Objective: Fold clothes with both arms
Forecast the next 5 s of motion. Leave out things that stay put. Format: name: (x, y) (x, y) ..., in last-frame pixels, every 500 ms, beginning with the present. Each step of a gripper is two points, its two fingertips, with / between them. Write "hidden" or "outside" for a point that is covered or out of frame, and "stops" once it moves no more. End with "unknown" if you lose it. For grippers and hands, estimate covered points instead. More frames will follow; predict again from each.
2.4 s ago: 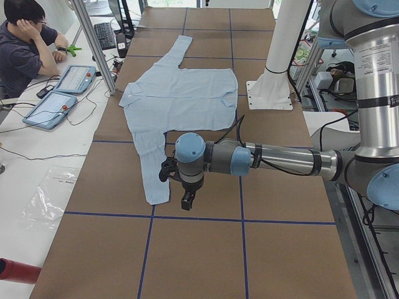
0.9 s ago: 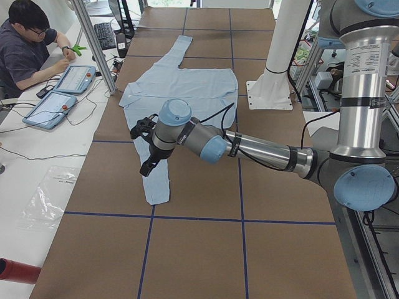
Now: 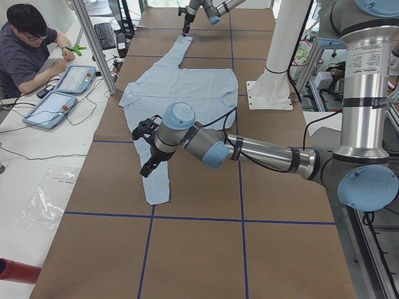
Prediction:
robot's right gripper: (185, 38)/(184, 33) (185, 39)/(185, 36) (184, 38)/(184, 38) (177, 35)/(177, 35) (163, 35)/(163, 35) (158, 54)/(158, 54) (166, 80)/(166, 80) (171, 92)/(171, 92) (173, 98)/(173, 98) (174, 101)/(174, 99) (171, 97)/(171, 89)

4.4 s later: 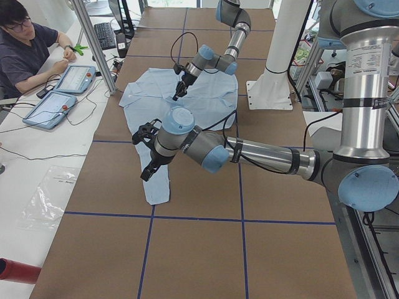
robot's left gripper: (146, 178)/(161, 162) (146, 178)/(161, 162) (145, 175)/(158, 159) (152, 188)/(161, 170) (161, 199)/(165, 184) (164, 200)/(166, 188) (162, 201)/(165, 189) (163, 200)/(165, 191) (164, 198)/(165, 193) (166, 200)/(167, 193) (167, 202)/(168, 196)
robot's right gripper: (174, 100)/(174, 100) (173, 100)/(172, 92) (162, 74)/(163, 66) (165, 43)/(165, 36) (170, 35)/(169, 29) stops

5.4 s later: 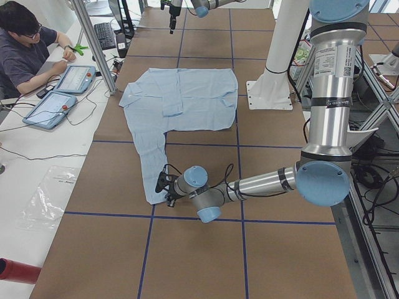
light blue shirt: (173, 110) (174, 108) (176, 106) (179, 103) stops
robot's left gripper: (167, 197)/(167, 197) (162, 172)/(162, 172) (156, 128)/(156, 128) (165, 86)/(165, 86) (172, 76)/(172, 76) (180, 75)/(180, 75) (183, 75)/(183, 72) (185, 84)/(188, 72) (190, 91)/(194, 79) (201, 117)/(204, 104) (213, 132)/(215, 119)
robot's right gripper: (172, 35)/(171, 29) (172, 35)/(171, 29) (172, 35)/(171, 29) (172, 35)/(171, 29) (172, 35)/(171, 29) (172, 35)/(172, 29) (172, 35)/(172, 29) (174, 37)/(174, 32) (190, 51)/(190, 46) (210, 60)/(210, 55) (213, 62)/(214, 56)

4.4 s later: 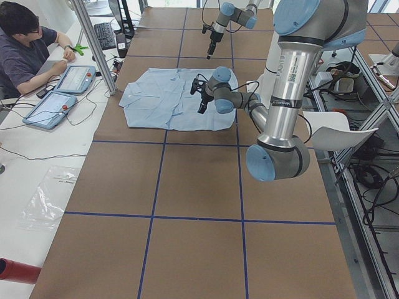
robot's left gripper: (199, 112)/(202, 99) (210, 131)/(213, 118) (223, 132)/(223, 120) (226, 131)/(226, 123) (226, 129)/(226, 125) (227, 129)/(227, 125) (227, 127)/(227, 127) (225, 124)/(225, 124) (224, 122)/(224, 122) stops
robot's right gripper: (207, 59)/(208, 54) (213, 62)/(213, 56) (213, 62)/(214, 56) (213, 62)/(214, 57) (213, 63)/(214, 57) (214, 63)/(214, 57) (214, 63)/(215, 57) (217, 65)/(217, 59) (223, 71)/(223, 66) (226, 72)/(226, 68) (229, 73)/(229, 70)

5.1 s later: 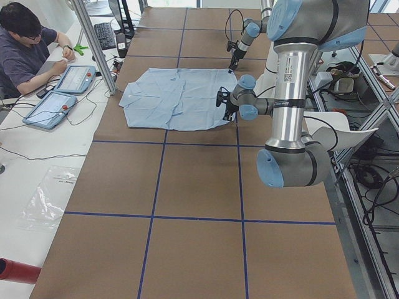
light blue shirt: (180, 100) (180, 99) (186, 95) (195, 90) (193, 93) (190, 95) (187, 98) stops
robot's left gripper: (224, 120)/(224, 119) (224, 119)/(224, 119) (232, 102)/(232, 101) (249, 75)/(249, 75) (225, 78)/(225, 77) (197, 80)/(197, 80) (174, 96)/(174, 95) (164, 115)/(164, 115) (165, 121)/(165, 121) (167, 121)/(169, 117) (179, 119)/(183, 108)
robot's right gripper: (229, 74)/(229, 70) (230, 69)/(230, 69) (233, 55)/(233, 55) (241, 35)/(241, 35) (227, 32)/(227, 32) (205, 33)/(205, 33) (183, 48)/(183, 48) (178, 59)/(178, 59) (181, 64)/(181, 64) (181, 66)/(182, 63) (180, 61)/(181, 53)

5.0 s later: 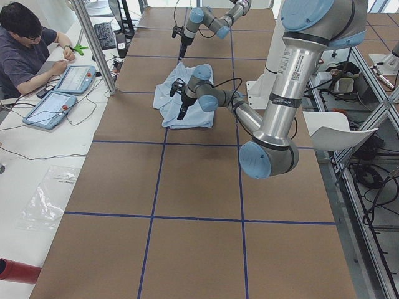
light blue shirt: (186, 98) (186, 98) (186, 98) (186, 98) (184, 102) (181, 108) (175, 112) (167, 116) (163, 118) stops
robot's left gripper: (178, 119)/(182, 108) (206, 119)/(207, 107) (209, 125)/(211, 113) (209, 125)/(210, 116) (209, 121)/(209, 121) (189, 133)/(189, 133) (147, 140)/(147, 140) (124, 131)/(124, 131) (127, 131)/(133, 124) (129, 132)/(137, 122) (130, 131)/(138, 121)
robot's right gripper: (180, 61)/(181, 53) (181, 59)/(182, 51) (181, 60)/(182, 51) (181, 59)/(182, 51) (181, 59)/(182, 51) (181, 60)/(182, 52) (181, 60)/(182, 52) (181, 60)/(182, 52) (178, 68)/(182, 62) (172, 83)/(179, 77) (169, 91)/(175, 86)

